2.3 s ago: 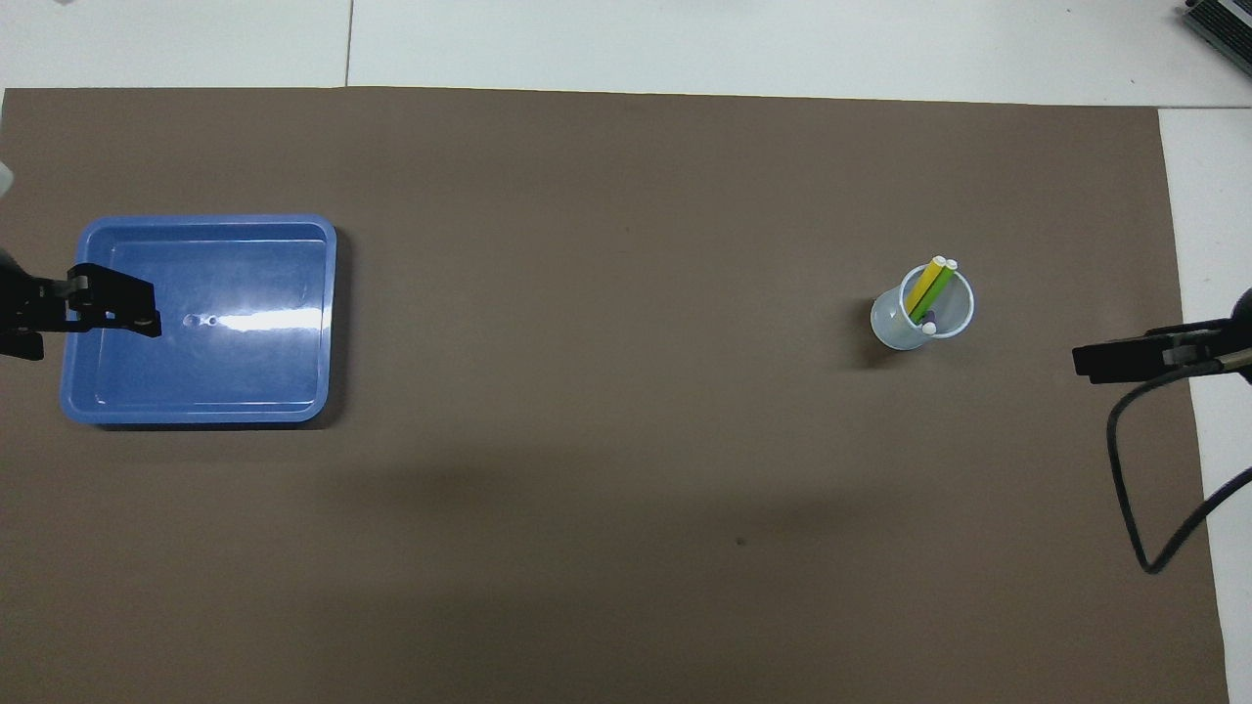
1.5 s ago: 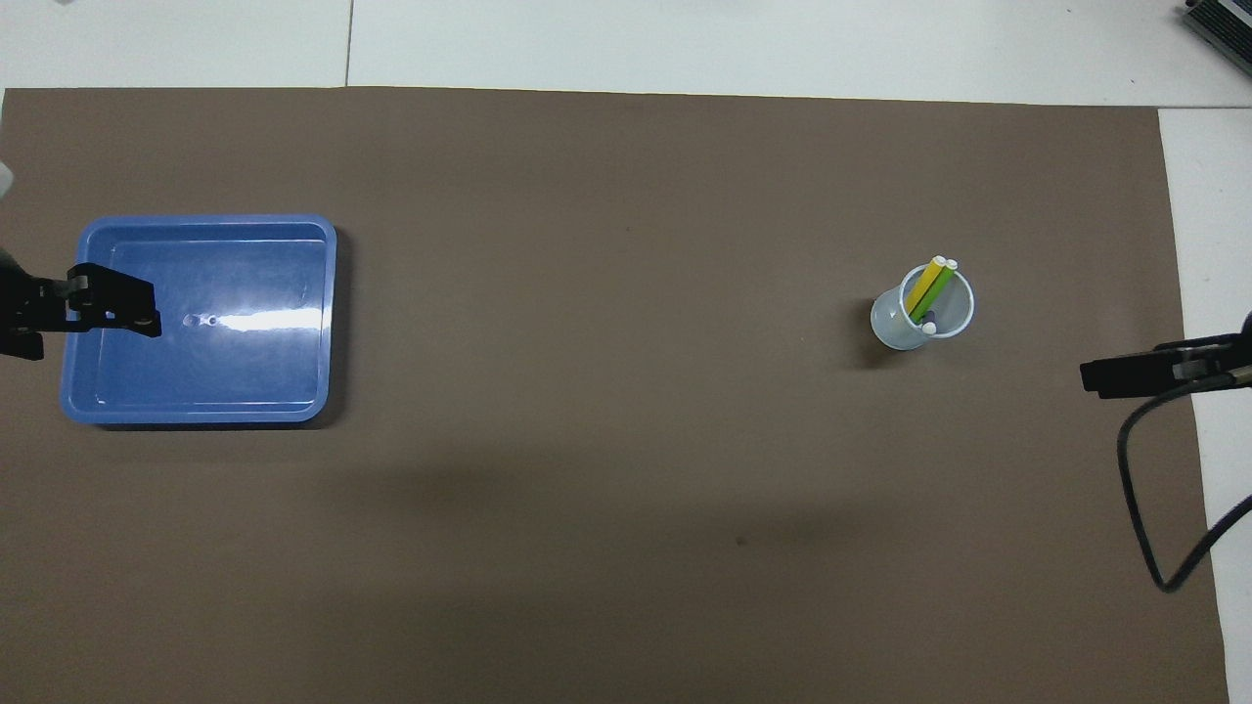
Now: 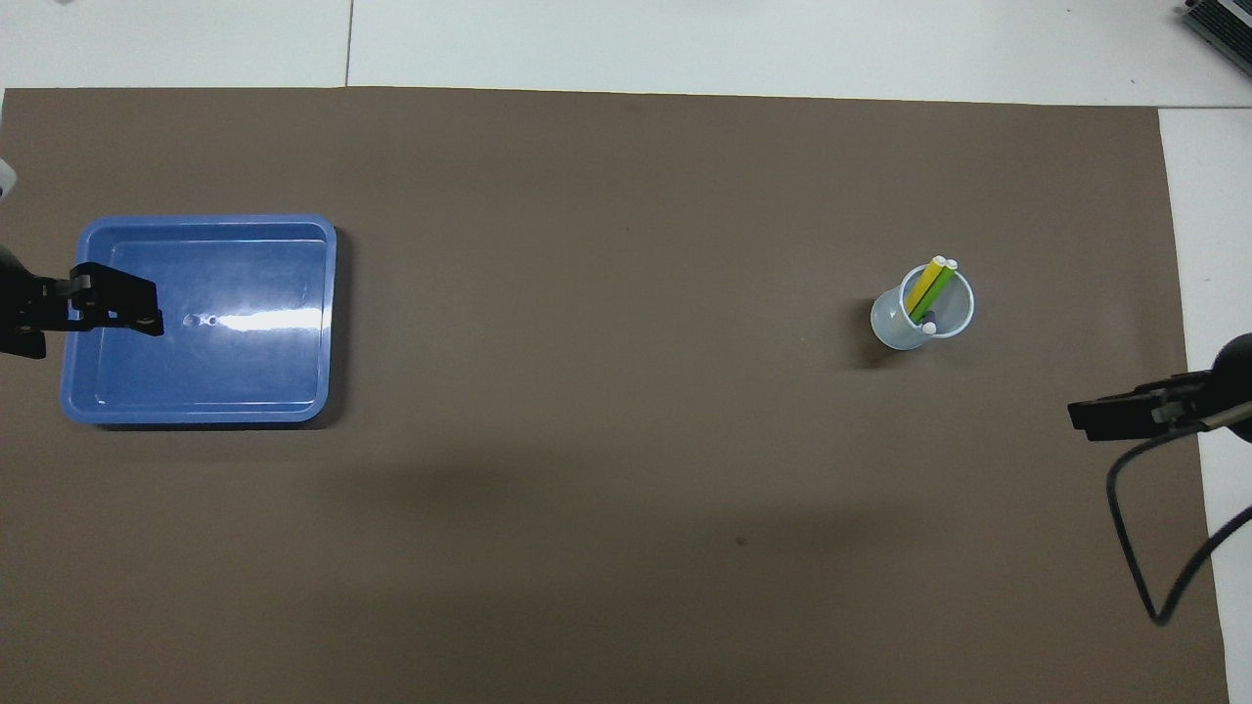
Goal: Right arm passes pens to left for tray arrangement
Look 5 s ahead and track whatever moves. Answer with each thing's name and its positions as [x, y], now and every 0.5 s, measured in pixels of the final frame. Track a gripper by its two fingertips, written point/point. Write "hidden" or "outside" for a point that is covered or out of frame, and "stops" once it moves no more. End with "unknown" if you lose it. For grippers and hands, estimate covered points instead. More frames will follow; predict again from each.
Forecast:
robot's left gripper: [150, 322]/[38, 344] [150, 313]/[38, 335] [156, 305]/[48, 343] [194, 306]/[89, 349] [203, 299]/[103, 352] [205, 301]/[106, 355] [216, 310]/[117, 363] stops
robot's right gripper: [1178, 390]/[1080, 417] [1081, 353]/[999, 379] [1001, 333]/[932, 366] [970, 319]/[907, 356] [962, 311]/[902, 349] [954, 320]/[911, 348] [937, 323]/[900, 349] [938, 320]/[904, 344] [946, 316]/[916, 338] stops

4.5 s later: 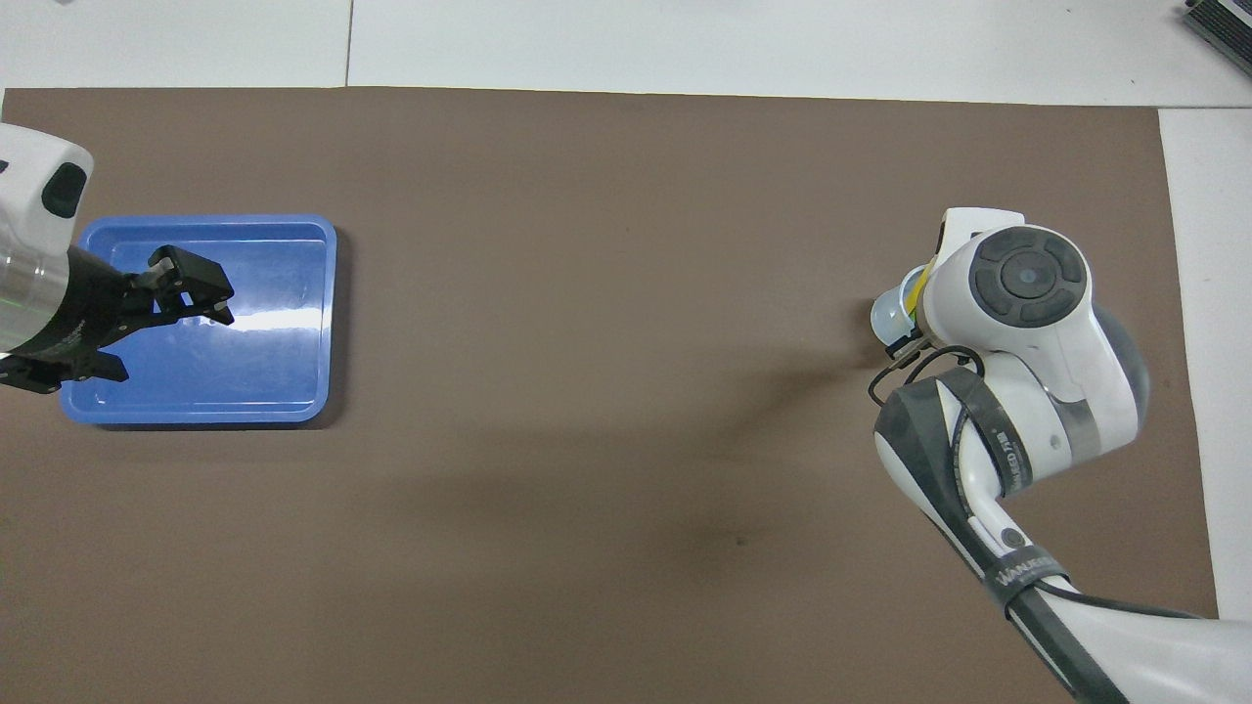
purple pen: hidden hidden hidden hidden hidden [943, 325] [986, 323] [940, 322] [799, 327] [699, 338] [675, 344]
robot's left gripper: [219, 313]/[120, 366] [221, 311]/[124, 366] [245, 304]/[154, 365] [255, 302]/[172, 372] [285, 295]/[211, 374] [307, 280]/[249, 370] [382, 258]/[353, 361] [446, 238]/[459, 343] [556, 263]/[592, 361] [648, 291]/[689, 388] [664, 298]/[700, 381]
robot's right gripper: [944, 318]/[919, 336] [943, 318]/[919, 335] [942, 319]/[920, 334] [940, 319]/[918, 334] [937, 318]/[924, 327] [962, 311]/[948, 320] [1062, 310]/[1044, 319] [1009, 317]/[993, 316] [823, 318]/[808, 309] [726, 340]/[712, 327] [720, 345]/[706, 332]

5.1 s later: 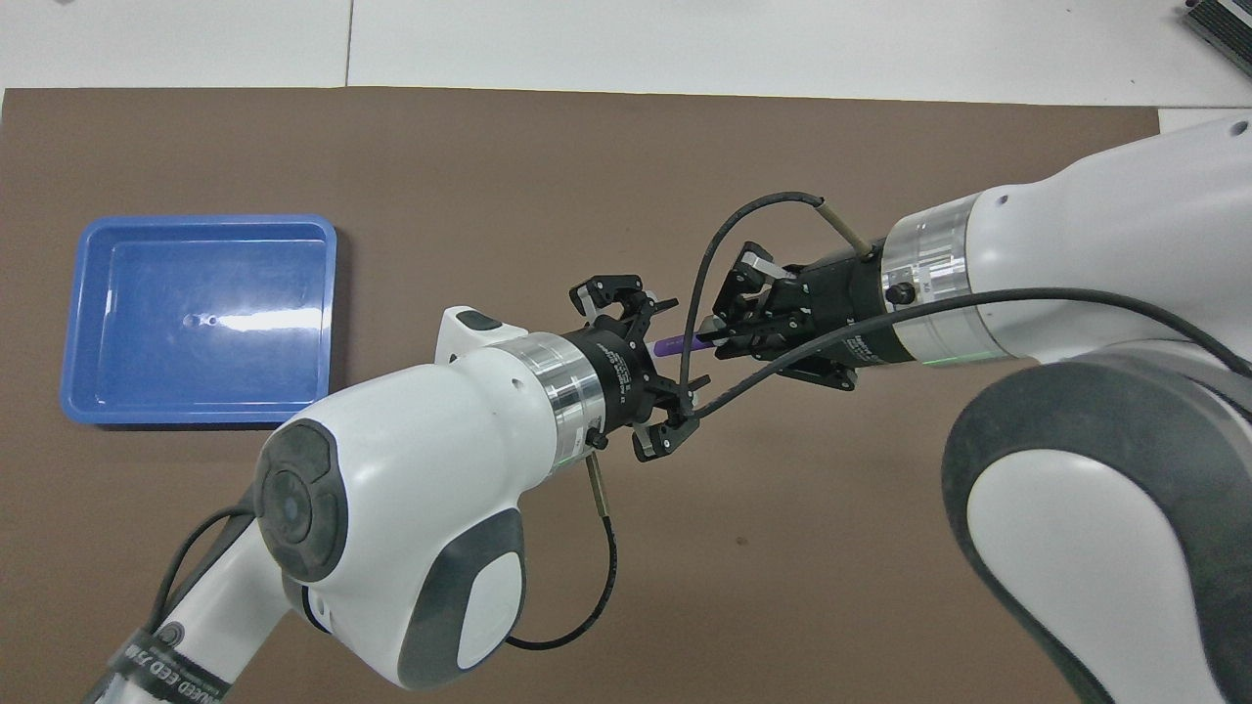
purple pen: [675, 344] [675, 348] [672, 348] [664, 348] [619, 354] [558, 388] [401, 366] [228, 336] [119, 318] [105, 299] [119, 299]
robot's left gripper: [668, 302]/[699, 373] [687, 327]/[693, 344] [687, 326]/[693, 344] [682, 326]/[687, 344] [637, 337]/[636, 355] [571, 375]/[562, 389] [412, 361]/[398, 369] [245, 333]/[229, 337] [133, 318]/[117, 320] [114, 298]/[99, 299] [111, 296]/[97, 296]
robot's right gripper: [720, 345]/[706, 332] [721, 344]/[707, 330] [723, 349]/[701, 330] [790, 355]/[725, 306] [1004, 310]/[931, 307] [1008, 271]/[955, 310] [968, 254]/[939, 308] [961, 246]/[939, 303] [952, 245]/[931, 302] [947, 254]/[928, 305] [940, 268]/[930, 296]

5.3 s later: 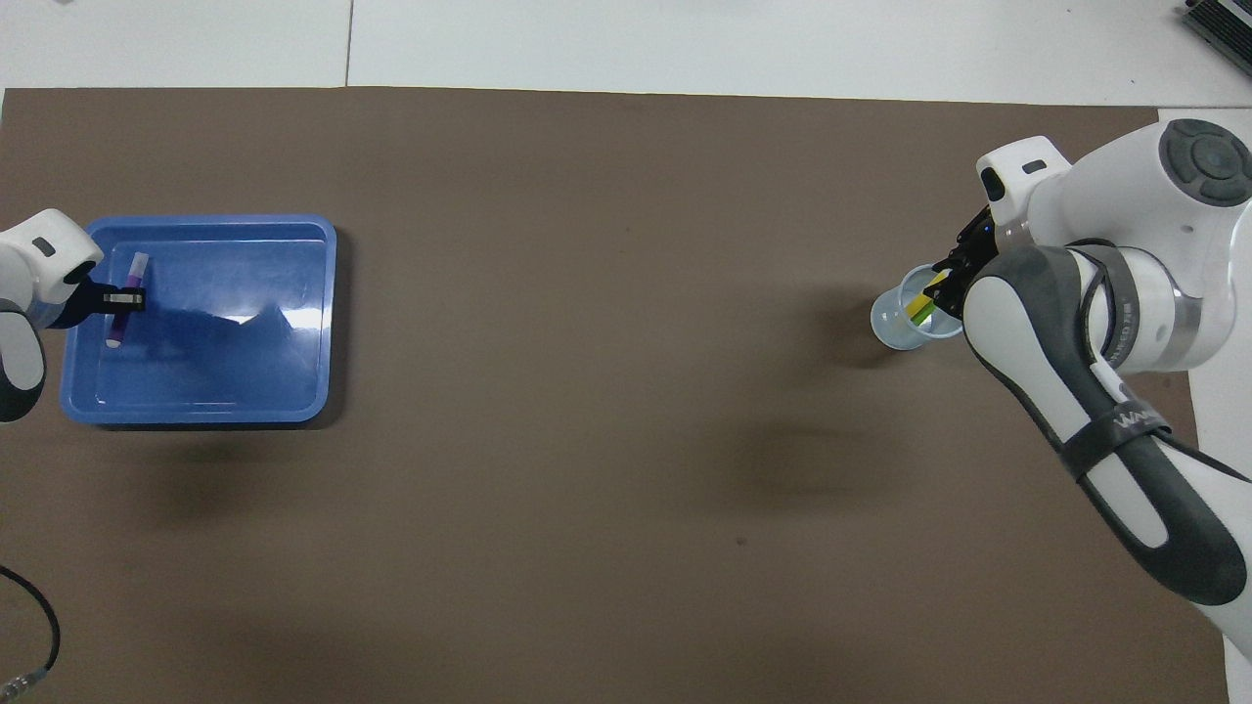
yellow pen: [925, 295] [927, 298] [938, 306] [939, 313] [909, 306] [839, 293] [733, 295] [647, 312] [611, 323] stops
robot's left gripper: [133, 301]/[120, 301] [137, 301]/[108, 300] [142, 297]/[68, 296] [151, 267]/[78, 280] [232, 262]/[165, 300] [378, 258]/[324, 322] [451, 244]/[424, 328] [564, 248]/[568, 339] [603, 263]/[610, 351] [613, 278]/[619, 342] [622, 315]/[623, 332]
robot's right gripper: [938, 271]/[930, 293] [941, 281]/[936, 293] [957, 292]/[950, 304] [983, 308]/[974, 320] [959, 301]/[948, 310] [879, 282]/[866, 285] [746, 294]/[732, 291] [661, 317]/[645, 312] [647, 327]/[632, 321] stops

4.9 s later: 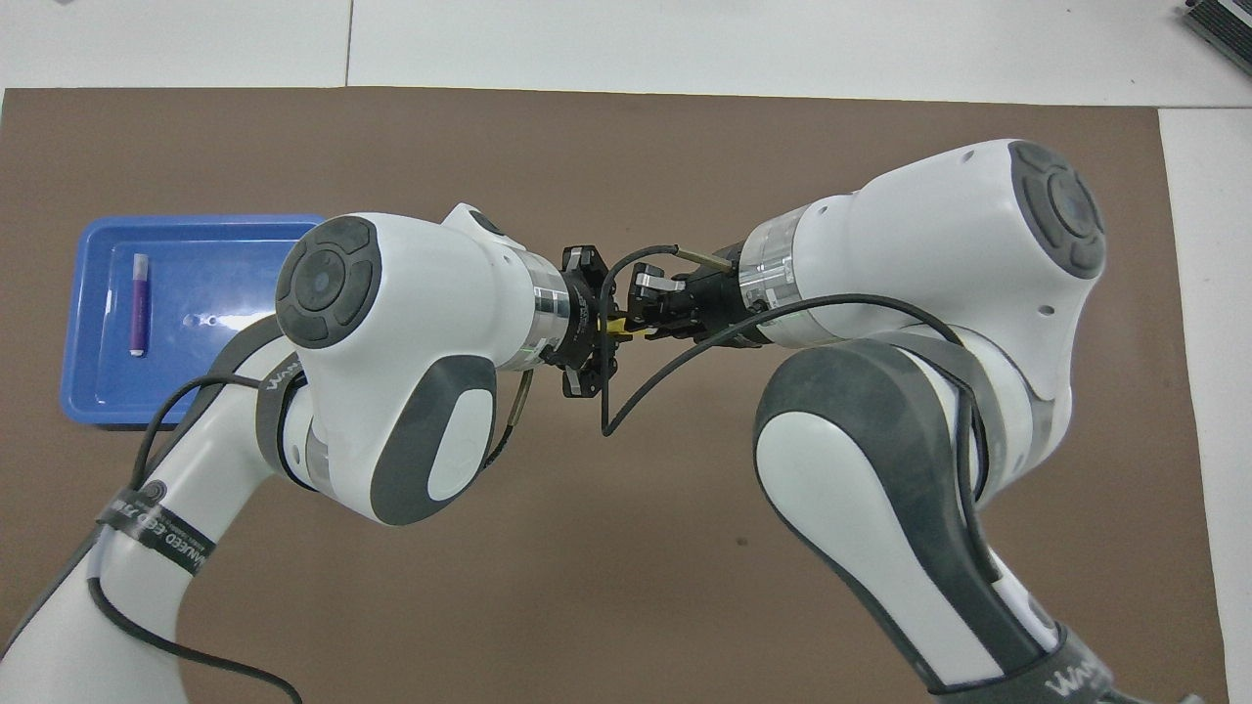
yellow pen: [603, 327] [602, 329] [601, 330] [558, 351] [452, 332] [338, 320] [208, 319] [179, 317] [167, 313] stops
robot's left gripper: [623, 315]/[623, 332] [622, 315]/[622, 332] [622, 321]/[621, 338] [585, 349]/[578, 364] [473, 338]/[461, 349] [337, 320]/[322, 326] [219, 317]/[204, 320] [188, 314]/[175, 316] [179, 308]/[165, 309] [174, 301]/[160, 302] [168, 302]/[154, 304]
robot's right gripper: [648, 327]/[633, 321] [648, 329]/[630, 322] [703, 330]/[626, 303] [888, 297]/[812, 306] [986, 287]/[920, 309] [974, 276]/[915, 298] [977, 266]/[932, 284] [970, 260]/[928, 276] [964, 250]/[925, 263] [955, 258]/[925, 266] [951, 265]/[930, 270]

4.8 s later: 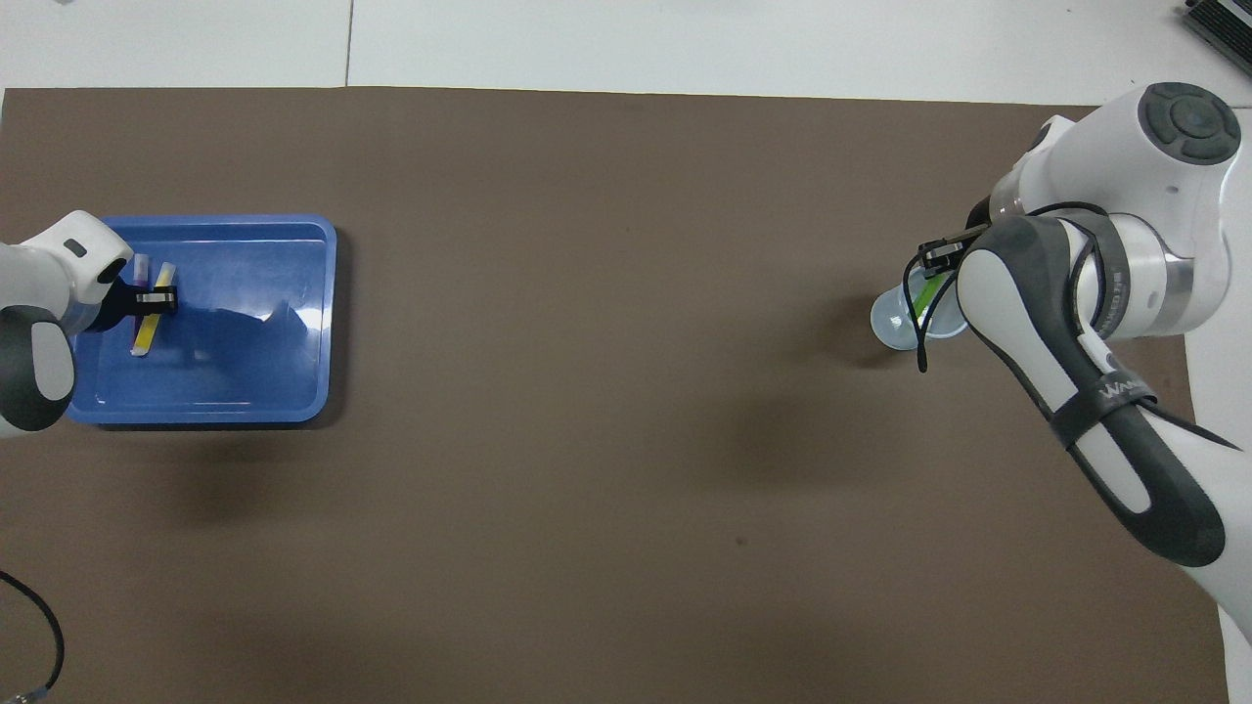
green pen: [927, 291] [934, 293] [950, 293] [961, 298] [871, 288] [763, 286] [664, 299] [649, 310] stops
robot's left gripper: [167, 302]/[153, 303] [181, 304]/[150, 307] [181, 303]/[131, 308] [205, 273]/[152, 291] [287, 254]/[227, 306] [404, 259]/[363, 333] [496, 265]/[490, 355] [561, 273]/[586, 364] [619, 277]/[666, 358] [628, 285]/[666, 352] [644, 304]/[657, 334]
robot's right gripper: [954, 264]/[926, 270] [948, 263]/[935, 266] [966, 256]/[952, 259] [1002, 263]/[986, 264] [940, 262]/[926, 255] [797, 261]/[786, 247] [705, 289]/[695, 274] [699, 297]/[690, 283] [688, 306]/[678, 292] stops

